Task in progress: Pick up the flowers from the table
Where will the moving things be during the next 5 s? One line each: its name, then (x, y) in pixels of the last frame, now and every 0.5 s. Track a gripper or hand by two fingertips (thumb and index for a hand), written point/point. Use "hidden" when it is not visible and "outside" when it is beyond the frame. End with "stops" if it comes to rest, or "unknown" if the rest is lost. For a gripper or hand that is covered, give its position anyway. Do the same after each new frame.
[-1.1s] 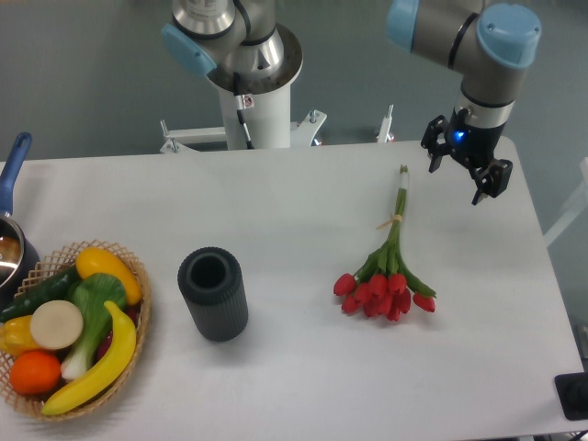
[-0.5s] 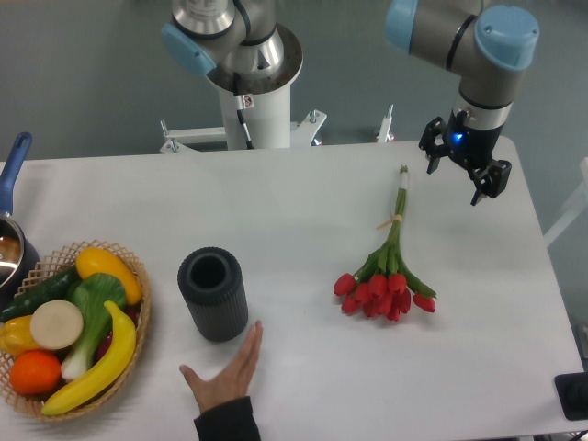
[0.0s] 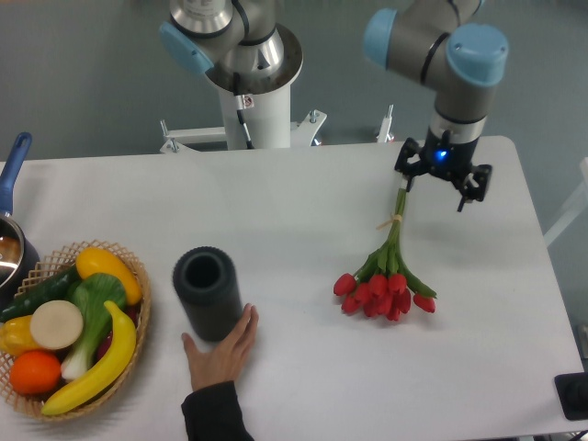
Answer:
bouquet of red tulips: (387, 265) (387, 265) (387, 265) (387, 265) (386, 265) (384, 266) (384, 267) (386, 267) (372, 261) (339, 245) (294, 235)
dark gray ribbed vase: (208, 294) (188, 303) (186, 312) (184, 321) (183, 328) stops
human hand: (184, 335)/(248, 305) (169, 347)/(227, 316) outside outside outside outside outside outside outside outside outside
gripper: (461, 205)/(413, 188) (433, 222)/(385, 210) (412, 251)/(366, 236) (409, 261)/(365, 246) (405, 267)/(362, 251) (403, 271)/(362, 256) (394, 273)/(375, 266) (395, 272)/(380, 267) (396, 264)/(378, 258) (362, 251)/(340, 244) (310, 249)/(287, 237)

